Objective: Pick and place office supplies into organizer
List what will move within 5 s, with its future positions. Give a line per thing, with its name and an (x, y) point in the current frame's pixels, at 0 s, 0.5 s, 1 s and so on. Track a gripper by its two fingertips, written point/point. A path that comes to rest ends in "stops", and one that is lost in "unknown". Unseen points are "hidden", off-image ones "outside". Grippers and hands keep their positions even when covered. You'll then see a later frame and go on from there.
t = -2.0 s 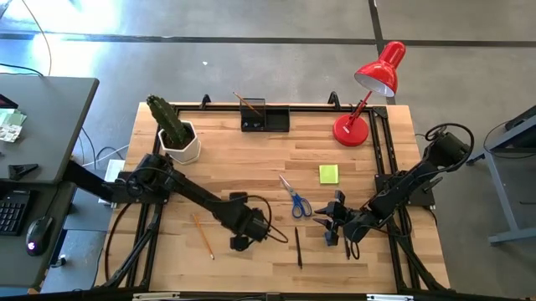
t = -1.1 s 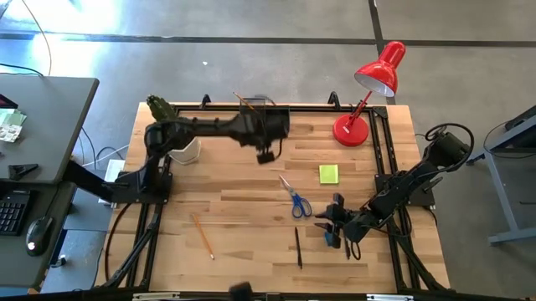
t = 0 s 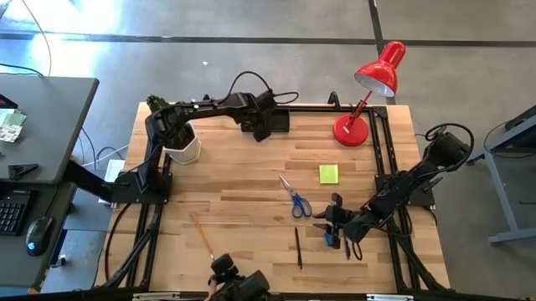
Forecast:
robot's left gripper: (254, 118)/(257, 123) (267, 142)/(268, 146) (289, 188)/(289, 188) (302, 211)/(302, 211) (298, 244)/(298, 244) (288, 262)/(288, 262) (270, 256)/(270, 256) (268, 264)/(268, 264) (271, 259)/(270, 260) stops
robot's right gripper: (313, 225)/(313, 219) (313, 224)/(314, 218) (310, 227)/(311, 221) (298, 239)/(298, 233) (302, 246)/(303, 239) (307, 254)/(309, 247) (321, 243)/(325, 238) (326, 239)/(334, 233) (327, 242)/(331, 238) (325, 240)/(329, 237) (319, 238)/(322, 234)

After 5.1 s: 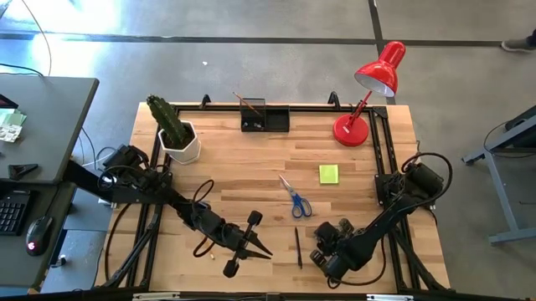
small blue sharpener: hidden hidden hidden (270, 143) (263, 129) (256, 115) (253, 113) stops
robot's left gripper: (272, 257)/(271, 260) (271, 257)/(271, 259) (270, 257)/(269, 259) (268, 256)/(267, 258) (275, 241)/(274, 243) stops
robot's right gripper: (318, 238)/(321, 234) (305, 220)/(308, 216) (287, 181)/(289, 177) (269, 145)/(271, 141) (265, 129)/(267, 125) (259, 120)/(260, 117) (254, 118)/(256, 115) stops

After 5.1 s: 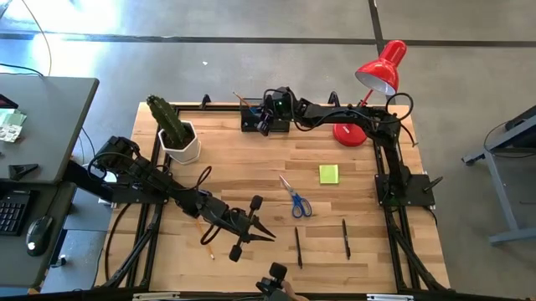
small blue sharpener: (254, 110) (255, 125) stops
robot's left gripper: (275, 239)/(274, 241) (277, 233)/(275, 239) (277, 226)/(274, 240) (275, 240)/(275, 242) (279, 231)/(275, 245) (280, 224)/(277, 241) (279, 232)/(278, 234) (255, 217)/(251, 231) (213, 227)/(206, 236) (212, 238)/(203, 244) (209, 237)/(200, 243)
robot's right gripper: (255, 115)/(257, 111) (255, 118)/(260, 109) (284, 124)/(288, 115) (306, 161)/(308, 155) (308, 196)/(308, 189) (306, 216)/(305, 208) (307, 217)/(307, 209) (310, 219)/(310, 211) stops

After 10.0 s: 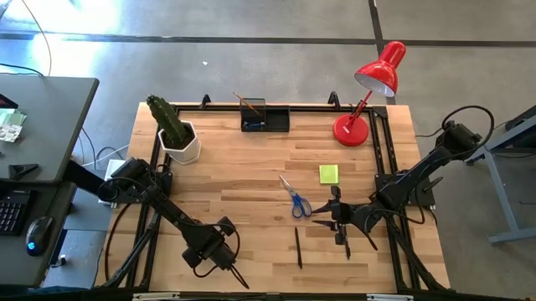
orange pencil: (209, 234) hidden hidden (270, 233) (270, 233) (270, 233) (271, 234) (271, 234) (272, 233) (272, 234) (270, 238)
robot's left gripper: (214, 243)/(214, 244) (221, 240)/(221, 240) (258, 210)/(258, 210) (263, 197)/(263, 198) (266, 225)/(263, 231) (266, 225)/(263, 231) (267, 228)/(264, 232) (265, 226)/(263, 230) stops

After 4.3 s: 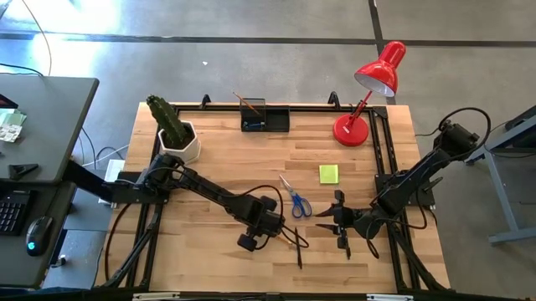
orange pencil: (273, 232) (271, 237) (269, 241) (263, 287) stops
robot's left gripper: (263, 227)/(263, 229) (262, 226)/(262, 227) (271, 224)/(271, 224) (266, 233)/(265, 235) (268, 233)/(267, 237) (277, 239)/(277, 240) (272, 245)/(272, 245) (242, 265)/(239, 271) (240, 279)/(236, 286) (243, 285)/(240, 292) (246, 278)/(244, 285)
robot's right gripper: (316, 225)/(316, 217) (316, 225)/(316, 218) (318, 229)/(317, 221) (319, 227)/(319, 219) (324, 222)/(324, 215) (347, 236)/(346, 228) (345, 238)/(341, 232) (315, 262)/(312, 254) (299, 275)/(297, 267) (301, 281)/(299, 273) (302, 278)/(300, 270)

